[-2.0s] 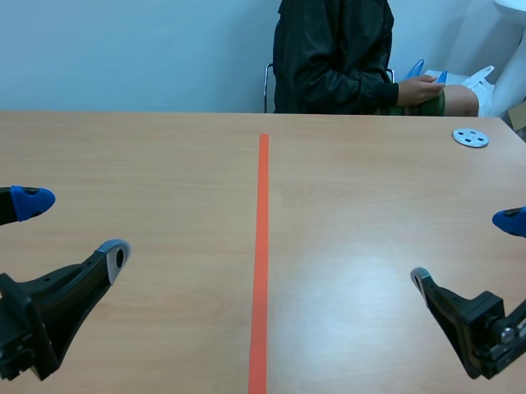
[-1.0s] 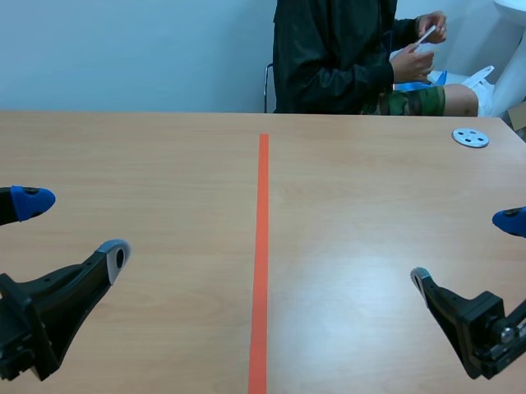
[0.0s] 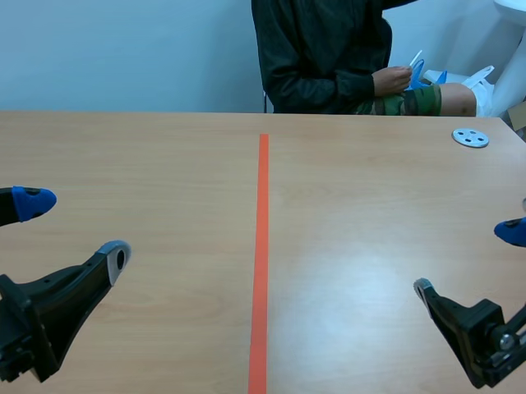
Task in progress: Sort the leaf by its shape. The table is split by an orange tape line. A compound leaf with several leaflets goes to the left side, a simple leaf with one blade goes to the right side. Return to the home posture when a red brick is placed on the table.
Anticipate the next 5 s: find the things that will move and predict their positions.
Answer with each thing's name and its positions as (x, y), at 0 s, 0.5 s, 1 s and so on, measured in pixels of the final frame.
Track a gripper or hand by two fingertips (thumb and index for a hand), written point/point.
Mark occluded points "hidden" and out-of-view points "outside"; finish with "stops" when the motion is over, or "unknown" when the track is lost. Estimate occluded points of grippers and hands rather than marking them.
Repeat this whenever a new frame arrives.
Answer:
small white tile with curved fern leaf and yellow stand: (414, 61) (407, 63) (410, 53) (399, 46) (350, 118) (276, 251) (262, 282) stops
hand on the left: (410, 68)/(412, 71) (408, 65)/(413, 76) (408, 56)/(414, 66) (392, 55)/(397, 63) (349, 120)/(337, 130) (290, 232)/(250, 249) (288, 257)/(241, 261) (404, 75)/(403, 84) (417, 80)/(421, 89) (413, 74)/(420, 85) (413, 76)/(420, 85)
hand on the right: outside outside (426, 35)/(417, 47) (435, 46)/(436, 52) (441, 64)/(451, 67) (440, 82)/(451, 88) (438, 86)/(450, 93) (423, 74)/(436, 84) (413, 77)/(417, 84) (419, 71)/(422, 83) (419, 72)/(423, 82)
robot's right gripper: (433, 283)/(510, 233) (433, 283)/(510, 233) (433, 283)/(510, 233) (433, 283)/(510, 233) (433, 283)/(510, 233) (433, 283)/(510, 233) (433, 283)/(510, 233) (433, 283)/(510, 233) (387, 277)/(450, 229) (322, 292)/(371, 247) (246, 316)/(290, 260)

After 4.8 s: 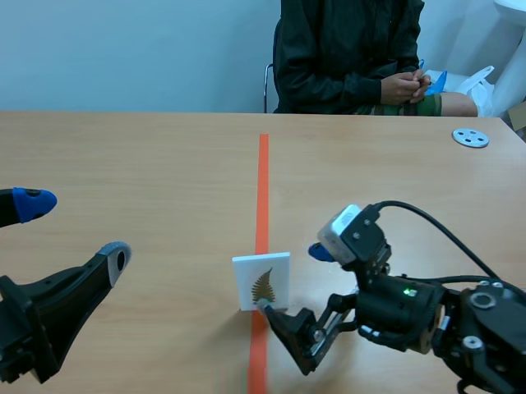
small white tile with curved fern leaf and yellow stand: (262, 282) (262, 282) (262, 282) (257, 291) (253, 290) (355, 212) (436, 159) (449, 172) (442, 188) (445, 205) (449, 211)
robot's right gripper: (271, 302)/(316, 253) (227, 323)/(270, 264) (240, 322)/(272, 274) (251, 304)/(261, 290) (255, 293)/(258, 288) (346, 197)/(349, 195) (431, 161)/(435, 161) (448, 180)/(452, 180) (438, 187)/(442, 187) (441, 205)/(444, 204) (441, 220)/(457, 218)

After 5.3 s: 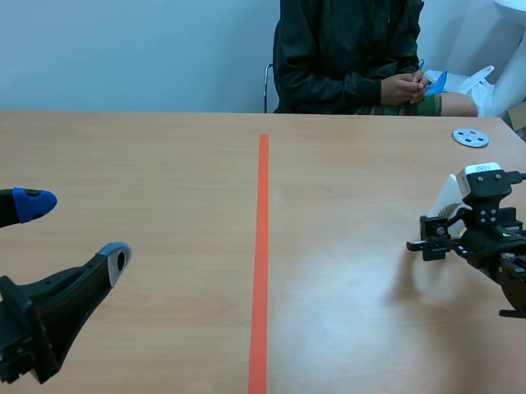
large white tile with branching leaf and blue stand: hidden hidden hidden hidden (446, 64) (438, 58) (425, 48) (415, 48) (357, 132) (298, 216) (263, 266)
hand on the left: (413, 76)/(422, 85) (413, 76)/(422, 85) (417, 76)/(424, 84) (421, 76)/(426, 83) (423, 76)/(427, 81) (415, 68)/(423, 75) (400, 57)/(415, 67) (392, 63)/(407, 71) (349, 135)/(338, 148) (305, 207)/(269, 225) (316, 193)/(281, 216)
hand on the right: (419, 72)/(422, 83) (419, 72)/(422, 83) (423, 77)/(430, 88) (426, 80)/(435, 90) (452, 51)/(466, 45) (451, 47)/(455, 47) (450, 40)/(437, 51) (471, 98)/(480, 101) (468, 98)/(477, 105) (465, 98)/(474, 110) (462, 96)/(470, 111)
robot's right gripper: (430, 216)/(467, 212) (436, 179)/(488, 168) (411, 186)/(462, 168) (360, 237)/(427, 200) (343, 239)/(411, 201) (343, 240)/(412, 201) (343, 243)/(412, 204) stops

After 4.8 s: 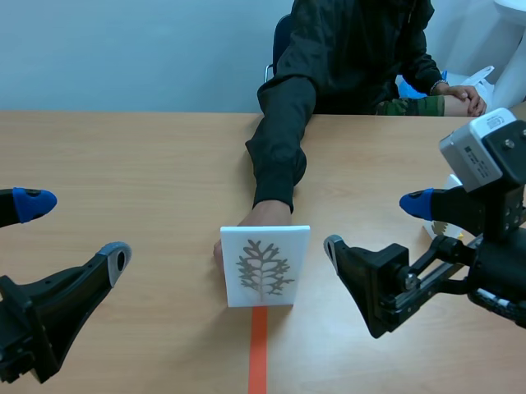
large white tile with branching leaf and blue stand: (263, 266) (263, 265) (263, 265) (263, 265) (263, 265) (263, 265) (263, 265) (265, 264) (292, 227) (399, 214) (421, 228)
hand on the left: (279, 250)/(228, 271) (371, 107)/(362, 133) (402, 66)/(416, 75) (407, 67)/(416, 75) stops
hand on the right: (464, 98)/(472, 112) (459, 94)/(467, 109) (401, 66)/(399, 78) (406, 67)/(401, 79) stops
robot's right gripper: (341, 243)/(410, 205) (341, 244)/(410, 206) (342, 248)/(411, 211) (339, 287)/(395, 247) (299, 309)/(342, 257) (255, 307)/(294, 249) (265, 286)/(282, 261) (272, 274)/(275, 271) (295, 242)/(297, 239) (395, 231)/(398, 229) (420, 237)/(423, 236)

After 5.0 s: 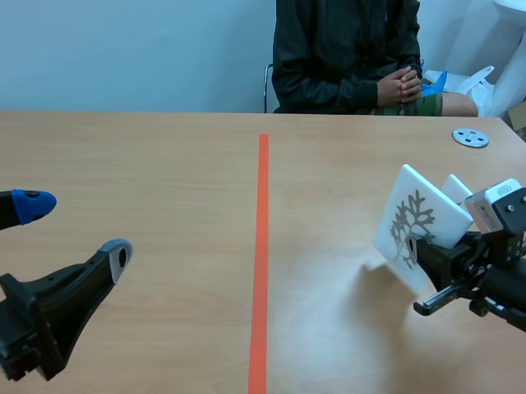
large white tile with branching leaf and blue stand: (421, 228) (437, 223) (445, 224) (448, 225) stops
small white tile with triangular fern leaf and red stand: hidden hidden hidden hidden hidden (425, 38) (419, 49) (412, 63) (413, 64) (410, 60) (390, 69)
hand on the left: (410, 68)/(416, 76) (413, 70)/(417, 78) (416, 71)/(417, 82) (415, 68)/(418, 80) (413, 63)/(420, 73) (411, 58)/(421, 65) (405, 64)/(417, 69) (399, 74)/(411, 76) (399, 73)/(411, 76) (397, 70)/(409, 72) (382, 80)/(391, 82)
hand on the right: (409, 68)/(401, 80) (412, 70)/(404, 81) (445, 73)/(447, 76) (457, 64)/(459, 67) (450, 45)/(446, 56) (443, 27)/(432, 45) (445, 53)/(444, 66) (450, 89)/(463, 95) (450, 92)/(455, 107) stops
robot's right gripper: (420, 237)/(423, 236) (438, 229)/(442, 228) (446, 231)/(450, 230) (444, 233)/(457, 230) (440, 223)/(480, 219) (453, 170)/(506, 165) (446, 120)/(524, 85) (382, 153)/(443, 104) (336, 224)/(399, 186) (344, 253)/(409, 216) (348, 249)/(415, 214)

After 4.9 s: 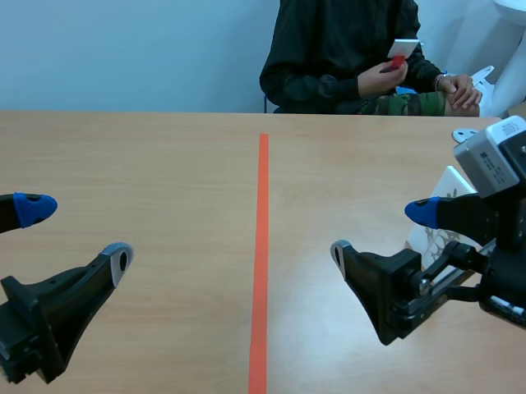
small white tile with triangular fern leaf and red stand: (403, 50) (340, 145) (276, 240) (261, 266) (261, 268) (261, 268) (261, 268) (261, 268) (261, 268) (260, 271) (255, 269)
hand on the left: (392, 63)/(406, 64) (340, 146)/(332, 155) (288, 228)/(259, 246) (293, 225)/(255, 237) (412, 64)/(411, 73) (415, 60)/(419, 74) (417, 63)/(419, 75) stops
hand on the right: (452, 90)/(454, 108) (452, 95)/(454, 111) (451, 99)/(454, 114) (451, 99)/(453, 115) (439, 85)/(440, 103) (417, 65)/(405, 78) (413, 65)/(398, 74) (410, 65)/(394, 71) stops
robot's right gripper: (348, 249)/(415, 214) (348, 249)/(416, 214) (348, 249)/(416, 214) (348, 249)/(416, 214) (348, 249)/(416, 214) (329, 255)/(391, 219) (280, 284)/(333, 242) (250, 306)/(297, 255) (248, 285)/(278, 252) (259, 275)/(269, 264) (260, 271)/(263, 268)

